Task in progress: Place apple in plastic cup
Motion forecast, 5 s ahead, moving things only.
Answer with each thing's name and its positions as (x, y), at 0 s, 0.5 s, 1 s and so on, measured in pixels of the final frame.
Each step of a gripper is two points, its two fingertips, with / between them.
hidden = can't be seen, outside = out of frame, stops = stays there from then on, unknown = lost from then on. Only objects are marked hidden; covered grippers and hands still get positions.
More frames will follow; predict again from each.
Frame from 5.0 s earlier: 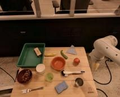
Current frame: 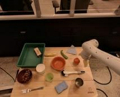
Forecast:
robot's right gripper: (85, 67)/(79, 57) (84, 67)/(78, 57) (84, 67)/(77, 57) (84, 67)/(77, 58) (84, 67)/(76, 58) (84, 68)/(76, 59) (84, 68)/(76, 59) (84, 68)/(75, 60) (84, 68)/(75, 60) stops

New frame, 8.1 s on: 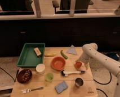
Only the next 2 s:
red apple: (78, 65) (79, 65) (80, 66) (81, 66) (81, 67)
robot's right gripper: (86, 70)/(76, 63) (86, 70)/(77, 64) (83, 68)/(80, 66) (81, 67)/(81, 67) (82, 68)/(81, 67)

